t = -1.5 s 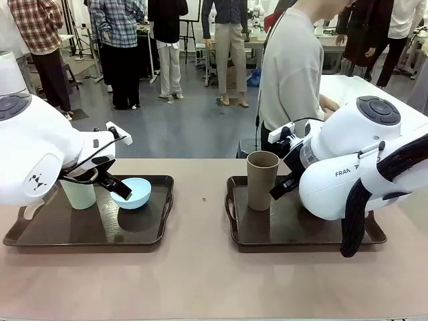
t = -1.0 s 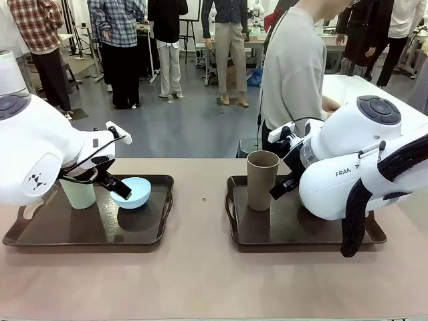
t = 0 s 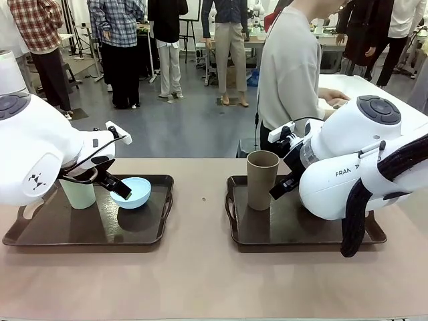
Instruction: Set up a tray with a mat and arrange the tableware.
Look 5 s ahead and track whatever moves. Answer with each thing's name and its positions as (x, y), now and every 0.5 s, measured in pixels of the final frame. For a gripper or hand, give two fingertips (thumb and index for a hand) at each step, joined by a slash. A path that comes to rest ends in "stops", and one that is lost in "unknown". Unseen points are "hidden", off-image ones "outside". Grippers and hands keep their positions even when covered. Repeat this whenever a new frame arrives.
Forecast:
beige cloth mat: (338, 107) (340, 104) (341, 101) (342, 99) (330, 108) (310, 112) (290, 115) (276, 123) (284, 131) (283, 133) (281, 135)
hand on the left: (345, 111)/(350, 115) (342, 106)/(347, 110) (339, 101)/(343, 106) (336, 96)/(340, 102) (320, 101)/(323, 107) (299, 105)/(301, 111) (277, 108)/(277, 114) (257, 114)/(252, 122) (263, 118)/(257, 126) (259, 119)/(255, 127) (256, 120)/(253, 127)
hand on the right: (335, 100)/(350, 100) (335, 96)/(345, 95) (334, 92)/(341, 91) (334, 89)/(338, 88) (325, 94)/(330, 94) (308, 97)/(313, 97) (291, 100)/(297, 100) (287, 110)/(294, 108) (301, 119)/(310, 122) (301, 120)/(310, 123) (300, 121)/(309, 125)
robot's left gripper: (128, 196)/(106, 182) (129, 200)/(107, 186) (109, 199)/(81, 186) (82, 197)/(50, 186) (84, 198)/(52, 187) (55, 171)/(31, 176) outside outside outside stops
robot's right gripper: (295, 181)/(273, 196) (300, 178)/(277, 193) (334, 181)/(303, 191) (343, 199)/(304, 208) (341, 202)/(304, 210) (383, 192)/(354, 181) outside/(426, 146) outside outside stops

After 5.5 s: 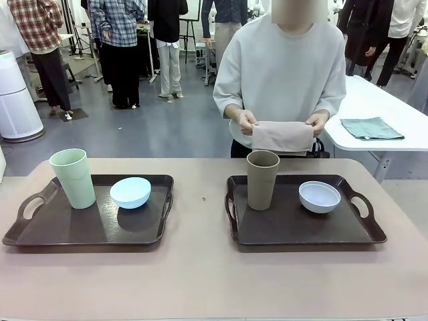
beige cloth mat: (282, 137) (284, 136) (284, 133) (281, 134) (294, 125) (281, 136) (280, 134) (282, 129) (278, 131) (276, 135) (279, 136)
hand on the left: (257, 123)/(254, 129) (259, 119)/(255, 125) (259, 116)/(256, 122) (254, 122)/(252, 128) (258, 137)/(261, 144) (280, 109)/(284, 118) (279, 105)/(274, 112) (276, 98)/(274, 104) (278, 102)/(279, 108) (280, 105)/(277, 111) (284, 106)/(283, 111)
hand on the right: (307, 122)/(314, 128) (309, 122)/(315, 128) (309, 120)/(315, 125) (300, 121)/(307, 125) (298, 94)/(306, 98) (282, 106)/(290, 113) (280, 105)/(281, 110) (284, 100)/(285, 105) (284, 101)/(286, 108) (282, 104)/(286, 111) (286, 108)/(290, 116)
robot's left gripper: outside outside outside outside (75, 116)/(59, 116) (125, 144)/(112, 130) (138, 143)/(124, 128) (144, 140)/(133, 123) (191, 144)/(194, 120) (230, 159)/(229, 138) (234, 168)/(234, 151)
robot's right gripper: outside outside outside outside (419, 170)/(392, 161) (386, 187)/(356, 179) (380, 190)/(351, 180) (377, 185)/(348, 177) (363, 175)/(332, 171) (358, 180)/(327, 177) (354, 180)/(324, 177)

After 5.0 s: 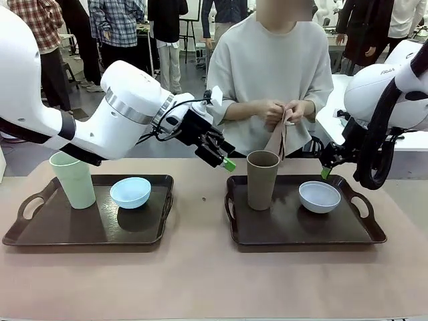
beige cloth mat: (279, 136) (286, 135) (284, 139) (271, 129) (264, 127) (272, 130) (278, 136) (280, 138) (281, 138) (280, 138) (284, 130)
hand on the left: (284, 106)/(283, 111) (276, 112)/(271, 118) (245, 112)/(241, 120) (241, 98)/(242, 105) (262, 86)/(268, 82) (276, 91)/(283, 88) (280, 98)/(285, 96) (278, 101)/(282, 100) (278, 100)/(280, 101) (272, 102)/(275, 102) (256, 98)/(259, 101)
hand on the right: (286, 108)/(290, 116) (294, 112)/(300, 118) (328, 118)/(339, 115) (325, 119)/(333, 118) (312, 122)/(316, 126) (291, 97)/(294, 103) (290, 98)/(293, 102) (289, 96)/(290, 100) (288, 97)/(289, 103) (293, 100)/(292, 105) (315, 96)/(320, 100)
robot's left gripper: (234, 168)/(234, 151) (233, 163)/(234, 147) (233, 164)/(235, 145) (233, 183)/(233, 166) (242, 182)/(241, 167) (248, 187)/(246, 171) (254, 191)/(253, 175) (261, 195)/(261, 178) (269, 190)/(269, 189) (268, 192)/(267, 185) (267, 195)/(266, 181)
robot's right gripper: (354, 180)/(324, 177) (355, 179)/(324, 176) (355, 185)/(325, 181) (352, 188)/(323, 184) (349, 194)/(320, 190) (346, 196)/(317, 192) (344, 196)/(316, 192) (343, 196)/(315, 192) (330, 199)/(324, 198) (331, 199)/(322, 198) (327, 198)/(326, 198)

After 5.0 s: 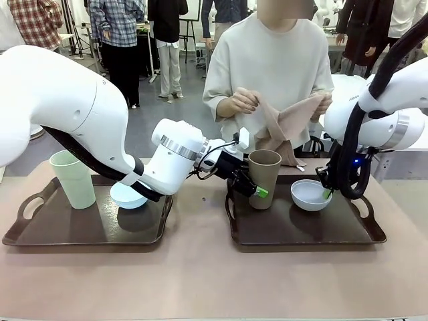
brown cup: (263, 179) (266, 165) (267, 149) (269, 134) stops
pale lavender bowl: (312, 195) (318, 177) (332, 166) (346, 154) stops
beige cloth mat: (284, 130) (282, 122) (289, 116) (296, 109) (294, 145) (301, 171) (307, 194) (306, 214) (306, 221) stops
hand on the left: (256, 98)/(259, 101) (236, 93)/(239, 98) (237, 76)/(239, 80) (237, 59)/(240, 61) (230, 120)/(229, 126) (233, 173)/(237, 181) (238, 197)/(242, 207) (226, 195)/(225, 206) (222, 184)/(217, 194) (225, 170)/(220, 178) (231, 161)/(225, 168)
hand on the right: (315, 96)/(320, 100) (332, 99)/(338, 101) (346, 76)/(349, 78) (360, 54)/(361, 56) (360, 113)/(367, 116) (383, 160)/(383, 167) (406, 188)/(408, 196) (381, 192)/(391, 204) (359, 181)/(371, 194) (348, 164)/(356, 173) (331, 157)/(338, 163)
robot's left gripper: (267, 195)/(266, 181) (270, 182)/(267, 169) (270, 155)/(266, 140) stops
robot's right gripper: (327, 198)/(326, 198) (333, 182)/(332, 182) (357, 159)/(356, 159) (364, 158)/(363, 157) stops

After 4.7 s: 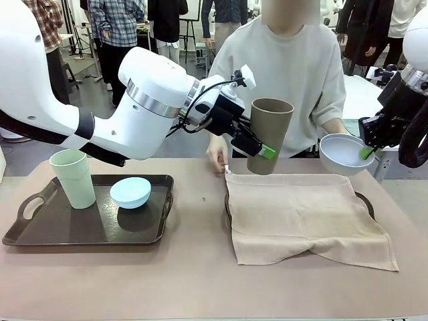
brown cup: (269, 136) (269, 137) (268, 138) (267, 168) (271, 180) (272, 178) (270, 183) (269, 184) stops
pale lavender bowl: (347, 154) (346, 158) (345, 162) (339, 185) (334, 195) (330, 200) (327, 201) stops
light teal cloth mat: (371, 129) (371, 129) (371, 129) (371, 129) (371, 129) (371, 129) (371, 129) (371, 129) (371, 129) (370, 128) (361, 127)
hand on the left: (226, 164)/(221, 172) (235, 159)/(228, 165) (243, 155)/(236, 158) (242, 151)/(236, 156) (240, 150)/(236, 156) (258, 150)/(255, 157) (306, 144)/(303, 150) (341, 135)/(341, 142) (373, 130)/(377, 138) (380, 132)/(382, 138) (372, 130)/(374, 137)
hand on the right: (343, 157)/(350, 165) (324, 156)/(330, 162) (304, 155)/(310, 159) (294, 155)/(300, 159) (285, 149)/(291, 154) (296, 132)/(301, 135) (326, 115)/(333, 114) (339, 114)/(347, 111) (344, 117)/(354, 112) (350, 118)/(361, 116) (348, 118)/(358, 118)
robot's left gripper: (273, 155)/(268, 140) (273, 155)/(268, 140) (272, 159)/(267, 143) (269, 197)/(266, 180) (274, 199)/(273, 181) (278, 196)/(275, 179) (274, 200)/(271, 183) (274, 202)/(270, 183) (260, 210)/(258, 192) (228, 199)/(222, 182) (146, 194)/(133, 176)
robot's right gripper: (365, 157)/(363, 157) (365, 157)/(363, 157) (362, 169)/(361, 169) (355, 193)/(354, 193) (351, 199)/(349, 199) (345, 204)/(343, 204) (348, 205)/(336, 203) (357, 204)/(333, 199) (376, 189)/(346, 183) (392, 187)/(360, 181) (398, 176)/(364, 175)

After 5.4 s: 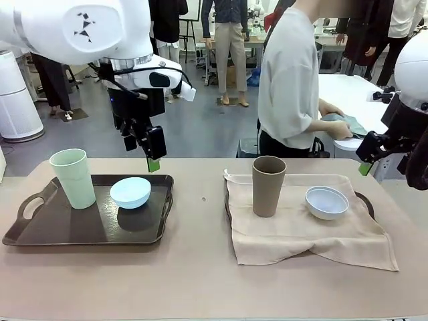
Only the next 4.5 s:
light teal cloth mat: (346, 125) (343, 118) (325, 122) (284, 121) (230, 118) (189, 119) (148, 120) (131, 127) (112, 129) (108, 129)
hand on the left: (348, 125)/(352, 135) (340, 113)/(344, 121) (311, 113)/(313, 121) (265, 109)/(265, 117) (213, 104)/(209, 110) (177, 104)/(171, 108) (142, 103)/(133, 106) (117, 110)/(108, 111) (94, 114)/(83, 116) (86, 114)/(74, 118)
hand on the right: (335, 116)/(345, 117) (334, 106)/(347, 105) (327, 109)/(334, 110) (294, 110)/(301, 112) (244, 109)/(251, 113) (204, 113)/(210, 119) (165, 117)/(168, 125) (151, 123)/(156, 129) (137, 122)/(142, 128) (135, 118)/(140, 125)
robot's left gripper: (153, 169)/(133, 150) (155, 171)/(134, 157) (154, 172)/(133, 156) (154, 172)/(133, 156) (82, 162)/(61, 156) (8, 136)/outside outside outside outside outside
robot's right gripper: (400, 172)/(363, 173) (398, 174)/(362, 175) (399, 174)/(362, 175) (399, 174)/(363, 175) outside/(398, 176) outside outside outside outside outside

